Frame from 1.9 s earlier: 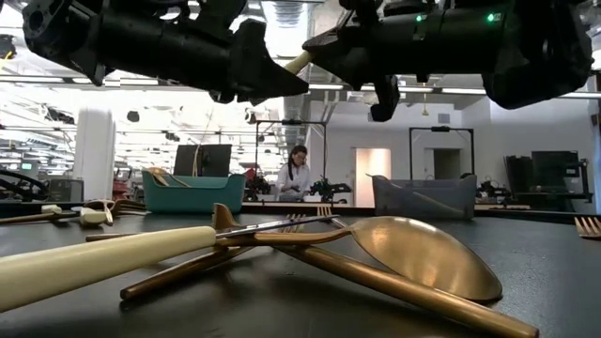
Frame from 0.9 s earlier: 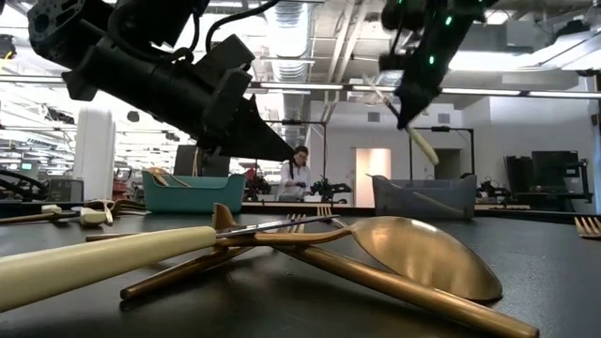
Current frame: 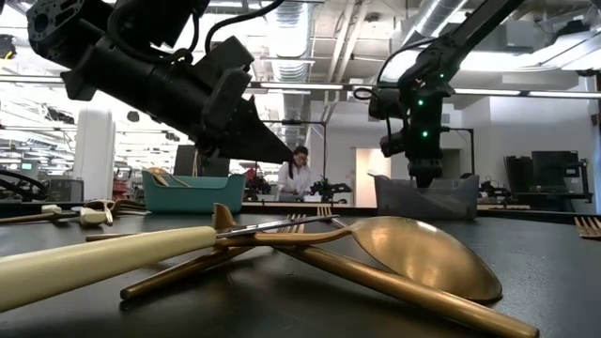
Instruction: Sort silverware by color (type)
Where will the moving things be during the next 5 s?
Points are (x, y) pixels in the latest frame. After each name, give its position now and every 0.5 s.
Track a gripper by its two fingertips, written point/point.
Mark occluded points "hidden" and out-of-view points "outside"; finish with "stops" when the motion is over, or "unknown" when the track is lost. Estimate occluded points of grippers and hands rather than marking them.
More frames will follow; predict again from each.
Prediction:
gold spoon: (338, 246) (338, 246) (338, 246) (338, 246) (338, 246) (338, 246) (338, 246) (338, 246) (328, 236) (280, 174) (275, 90)
cream-handled knife: (146, 250) (146, 250) (146, 250) (146, 250) (146, 250) (146, 250) (146, 250) (146, 250) (143, 247) (129, 241) (117, 269)
gold fork: (374, 277) (374, 277) (374, 277) (374, 277) (374, 277) (374, 277) (374, 277) (374, 277) (376, 271) (375, 247) (364, 243)
gold fork: (216, 257) (216, 257) (216, 257) (216, 257) (216, 257) (216, 257) (216, 257) (217, 257) (221, 256) (235, 251) (260, 244)
left gripper: (293, 159)/(291, 155) (283, 174)/(281, 170) (261, 155)/(262, 150) (240, 137)/(244, 131) (202, 160)/(210, 153) (186, 165)/(195, 159) (182, 142)/(192, 137) (139, 182)/(162, 173) (200, 233)/(232, 224) (254, 176)/(260, 163) (271, 102)/(274, 94)
right gripper: (420, 192)/(426, 192) (401, 166)/(409, 162) (365, 154)/(374, 155) (328, 141)/(339, 148) (307, 129)/(318, 139) (313, 118)/(320, 134) (332, 100)/(334, 125) (344, 59)/(346, 90) (349, 44)/(353, 78) (325, 44)/(337, 72) (311, 59)/(328, 81)

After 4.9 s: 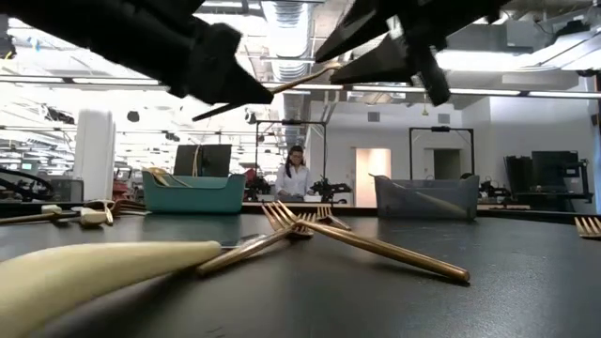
gold spoon: (274, 91) (279, 88) (296, 46) (296, 11) (305, 19) (317, 38) (324, 65) (323, 59) (308, 22) (294, 14) (298, 19)
left gripper: (270, 102)/(273, 95) (271, 100)/(275, 92) (286, 59)/(290, 51) (298, 20)/(303, 11) (304, 18)/(313, 4) (308, 25)/(320, 5) (311, 18)/(315, 2) (327, 19)/(337, 6) (300, 0)/(306, 0) (279, 0)/(284, 0) (285, 7)/(291, 1)
right gripper: (316, 59)/(331, 80) (295, 56)/(317, 84) (295, 19)/(316, 50) (301, 3)/(310, 19) (307, 10)/(312, 20) (313, 23)/(316, 29) (315, 48)/(318, 55) (316, 49)/(323, 57) (324, 24)/(342, 42) (306, 26)/(322, 46) (304, 61)/(312, 73)

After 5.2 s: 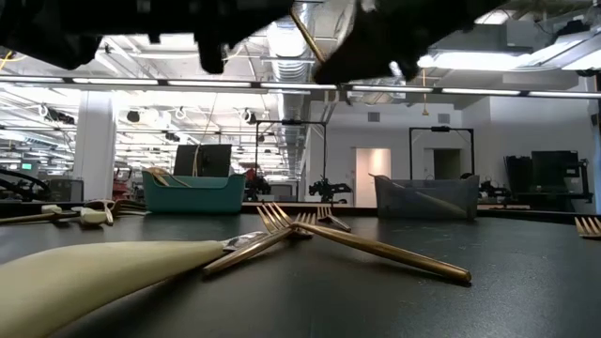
gold spoon: (300, 23) (302, 43) (304, 63) (294, 78) (253, 89) (191, 115) (180, 159) (181, 170) (182, 182) stops
left gripper: (289, 11)/(294, 2) (295, 42)/(299, 25) (300, 72)/(304, 49) (292, 90)/(296, 73) (245, 98)/(250, 90) (182, 119)/(188, 114) (166, 158)/(171, 153) (182, 157)/(187, 153) (199, 157)/(203, 154) (162, 178)/(171, 179) (120, 191)/(135, 194)
right gripper: (314, 75)/(318, 82) (321, 83)/(326, 92) (329, 92)/(334, 103) (331, 94)/(337, 106) (346, 83)/(356, 94) (356, 81)/(370, 91) (356, 85)/(370, 95) (350, 106)/(366, 115) (344, 126)/(361, 135) (324, 129)/(341, 139) (311, 128)/(328, 139)

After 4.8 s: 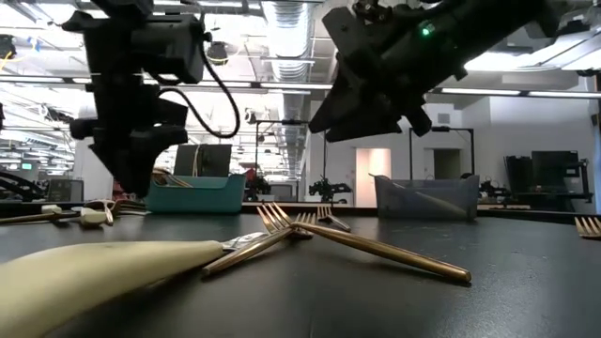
slender gold utensil: (103, 210) (103, 210) (103, 210) (106, 212) (106, 213) (104, 213) (106, 213) (113, 213) (124, 213) stops
cream-handled utensil: (88, 217) (88, 217) (88, 217) (88, 217) (92, 217) (53, 218) (45, 219) stops
left gripper: (131, 194)/(144, 198) (103, 185)/(123, 188) (112, 207)/(132, 207) (117, 213)/(135, 208) (119, 205)/(135, 204) (99, 209)/(116, 200) (101, 213)/(119, 205) (121, 214)/(136, 206) (150, 212)/(160, 204) (173, 195)/(182, 190) (169, 187)/(179, 184)
right gripper: (310, 129)/(327, 140) (312, 126)/(330, 137) (318, 125)/(336, 137) (319, 129)/(337, 140) (317, 131)/(335, 143) (316, 131)/(334, 143) (316, 133)/(334, 145) (318, 136)/(335, 149) (321, 140)/(336, 155) (313, 170)/(327, 188) (308, 214)/(325, 226)

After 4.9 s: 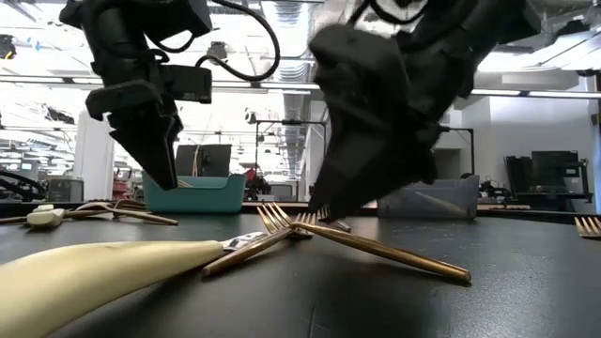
cream-handled knife: (117, 269) (117, 269) (238, 284) stops
gold fork: (364, 243) (365, 244) (369, 232) (356, 193) (338, 161) (324, 138) (327, 155) (346, 214) (347, 216) (349, 213) (354, 201)
left gripper: (166, 191)/(177, 188) (181, 175)/(190, 171) (208, 154)/(214, 148) (255, 97)/(261, 91) (265, 119)/(279, 108) (267, 139)/(280, 127) (265, 124)/(274, 115) (249, 104)/(263, 98) (241, 114)/(255, 107) (209, 138)/(219, 132) (210, 150)/(224, 142)
right gripper: (309, 208)/(326, 223) (302, 236)/(322, 238) (326, 233)/(334, 237) (319, 191)/(327, 195) (299, 156)/(307, 161) (285, 134)/(294, 139) (306, 122)/(314, 127) (349, 115)/(359, 129) (334, 127)/(364, 166) (350, 192)/(355, 193) (351, 198)/(357, 198)

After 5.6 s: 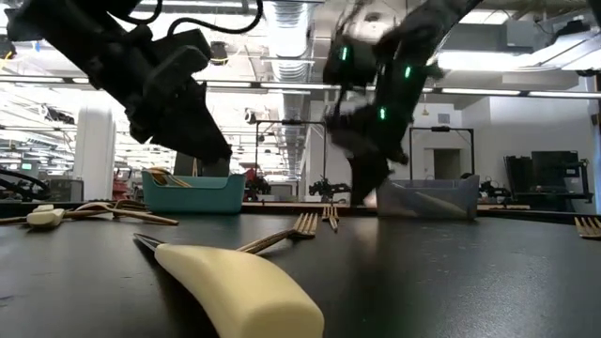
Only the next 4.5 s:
gold fork: (362, 186) (336, 114) (310, 42) (291, 42) (291, 56) (293, 56) (289, 53) (198, 39) (85, 23) hidden
left gripper: (212, 164)/(231, 155) (246, 118)/(261, 103) (280, 71)/(290, 52) (280, 58)/(289, 40) (277, 30)/(286, 10) (283, 25)/(290, 2) (286, 15)/(290, 4) (186, 39)/(199, 30) (61, 70)/(85, 62) outside
right gripper: (353, 206)/(360, 203) (328, 119)/(334, 120) (303, 32)/(308, 37) (284, 27)/(287, 34) (284, 46)/(286, 54) (286, 47)/(289, 54) (283, 44)/(285, 51) (286, 54)/(289, 62) (291, 69)/(295, 76) (289, 102)/(294, 110)

